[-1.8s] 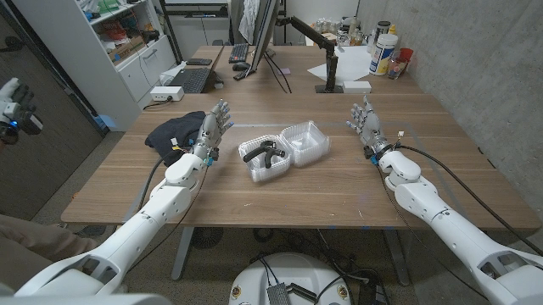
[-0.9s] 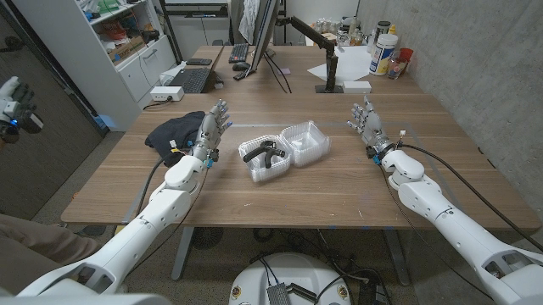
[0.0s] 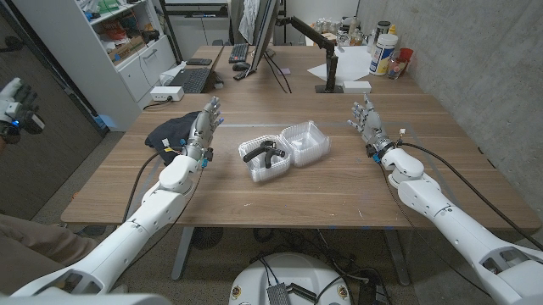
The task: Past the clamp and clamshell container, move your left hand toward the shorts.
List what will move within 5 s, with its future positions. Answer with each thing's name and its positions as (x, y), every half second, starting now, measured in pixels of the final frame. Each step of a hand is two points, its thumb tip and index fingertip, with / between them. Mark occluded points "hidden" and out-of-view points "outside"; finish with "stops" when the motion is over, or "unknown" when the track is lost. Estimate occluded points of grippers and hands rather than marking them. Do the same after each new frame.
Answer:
left robot hand: (214, 97)/(217, 99) (211, 95)/(214, 97) (209, 94)/(207, 95) (207, 95)/(202, 92) (206, 95)/(198, 91) (206, 95)/(195, 88) (208, 97)/(194, 89) (206, 98)/(191, 87) (205, 97)/(190, 85) (204, 98)/(189, 86) (202, 100)/(187, 88)

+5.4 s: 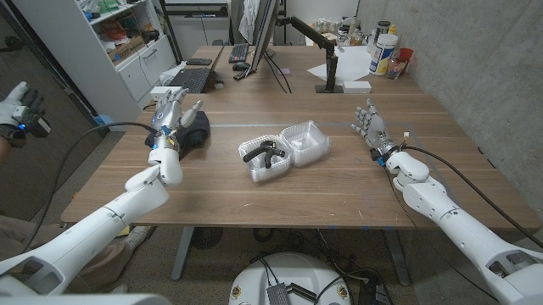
left robot hand: (201, 102)/(187, 90) (200, 103)/(185, 91) (198, 103)/(183, 93) (196, 104)/(181, 96) (195, 105)/(180, 97) (193, 105)/(179, 97) (193, 106)/(179, 98) (194, 108)/(179, 100) (194, 110)/(180, 102) (194, 113)/(181, 105) (196, 115)/(183, 107)

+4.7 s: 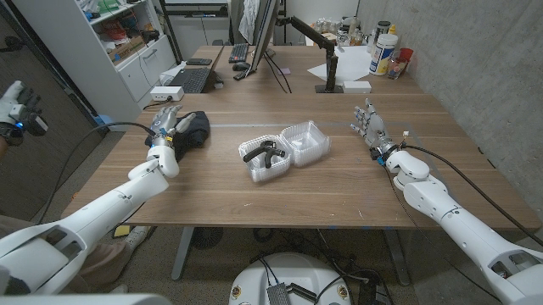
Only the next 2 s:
left robot hand: (195, 114)/(182, 107) (197, 115)/(184, 108) (201, 115)/(189, 107) stops

